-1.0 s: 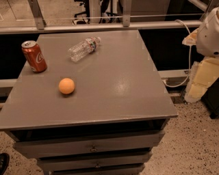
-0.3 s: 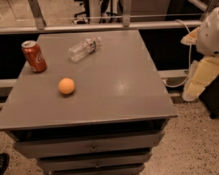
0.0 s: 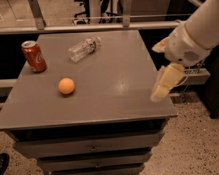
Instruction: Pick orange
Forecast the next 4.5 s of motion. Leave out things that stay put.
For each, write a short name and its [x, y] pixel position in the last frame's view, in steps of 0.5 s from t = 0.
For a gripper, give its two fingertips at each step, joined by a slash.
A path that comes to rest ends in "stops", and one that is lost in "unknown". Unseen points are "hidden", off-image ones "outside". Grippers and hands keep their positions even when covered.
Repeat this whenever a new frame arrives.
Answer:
orange: [67, 86] [67, 86] [67, 86] [67, 86] [67, 86] [67, 86] [67, 86] [67, 84] [70, 76] [76, 66]
robot gripper: [155, 99]/[153, 49] [126, 100]/[126, 53] [111, 100]/[112, 53] [89, 100]/[94, 57] [75, 101]/[82, 61] [64, 103]/[74, 64] [58, 99]/[66, 72] [59, 91]/[63, 76] [62, 82]/[66, 68] [68, 72]/[72, 57]

